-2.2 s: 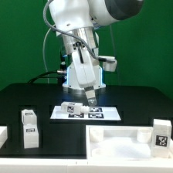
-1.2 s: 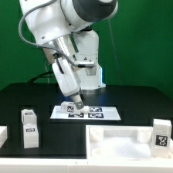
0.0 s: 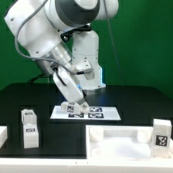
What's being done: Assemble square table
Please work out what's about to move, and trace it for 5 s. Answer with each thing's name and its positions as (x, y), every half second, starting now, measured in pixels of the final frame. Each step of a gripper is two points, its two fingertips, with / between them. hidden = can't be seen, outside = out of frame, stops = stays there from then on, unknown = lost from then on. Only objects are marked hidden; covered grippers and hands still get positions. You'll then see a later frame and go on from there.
white table leg with tags: (74, 108) (74, 108) (74, 108) (74, 108) (74, 108) (74, 108) (75, 107) (79, 106) (84, 106) (82, 112) (81, 115)
gripper: (84, 98)/(87, 107) (81, 96)/(84, 104) (75, 97)/(76, 106) (73, 97)/(73, 106) (70, 100)/(70, 109) (73, 103)/(74, 112) (73, 104)/(73, 111) (78, 106)/(79, 110) (81, 105)/(86, 107) (80, 112)/(89, 112) (78, 115)/(86, 115)

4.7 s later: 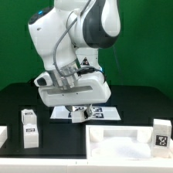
white table leg with tags: (81, 115) (81, 115) (81, 116) (81, 116) (81, 116) (81, 114) (80, 110) (83, 99) (88, 98) (94, 98) (98, 100)
gripper: (78, 116)/(87, 116) (78, 115)/(86, 115) (73, 111)/(91, 110) (74, 107)/(91, 110) (73, 109)/(89, 112) (74, 113)/(88, 116) (77, 111)/(84, 113) (76, 100)/(84, 100) (78, 98)/(87, 98) (85, 99)/(96, 98) (98, 96)/(111, 95)

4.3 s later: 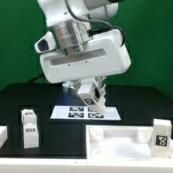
white table leg with tags: (92, 98) (97, 99) (101, 101) (106, 107) (101, 112) (92, 118) (100, 123) (102, 129) (106, 128) (107, 121) (101, 120)
gripper: (87, 97)/(98, 96) (83, 96)/(96, 95) (99, 97)/(112, 96) (104, 105)/(120, 105) (89, 110)/(105, 110) (81, 113)/(97, 113) (92, 121)/(108, 121) (92, 126)/(108, 126) (97, 125)/(113, 126) (101, 120)/(116, 120) (92, 115)/(107, 115)

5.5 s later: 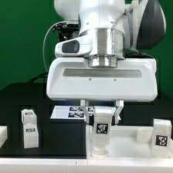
white table leg with tags: (102, 128) (103, 132) (103, 134) (102, 134) (102, 134) stops
gripper: (93, 123)/(108, 124) (95, 131)/(110, 131) (93, 132)/(112, 133) (82, 132)/(116, 132) (89, 132)/(123, 129) (93, 134)/(119, 133) (96, 134)/(109, 135) (98, 135)/(106, 139) (100, 135)/(105, 140) (89, 128)/(118, 133) (86, 132)/(122, 130)

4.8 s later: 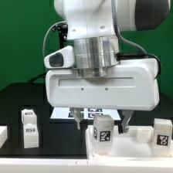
gripper: (86, 129)/(119, 132) (88, 132)/(123, 129) (95, 131)/(111, 131) (92, 131)/(104, 133) (96, 130)/(100, 134) (96, 132)/(108, 140) (90, 133)/(119, 140) (86, 132)/(115, 134) (94, 133)/(107, 135) (102, 132)/(104, 137) (100, 130)/(106, 139)

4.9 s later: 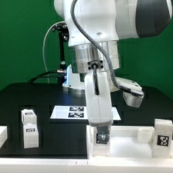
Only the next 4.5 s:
gripper: (103, 132)/(104, 139) (92, 131)/(116, 136) (84, 134)/(118, 135) (92, 135)/(105, 136) (95, 132)/(99, 136) (97, 131)/(97, 138) (90, 130)/(114, 135) (87, 133)/(121, 134) (96, 133)/(111, 135) (101, 132)/(109, 136)

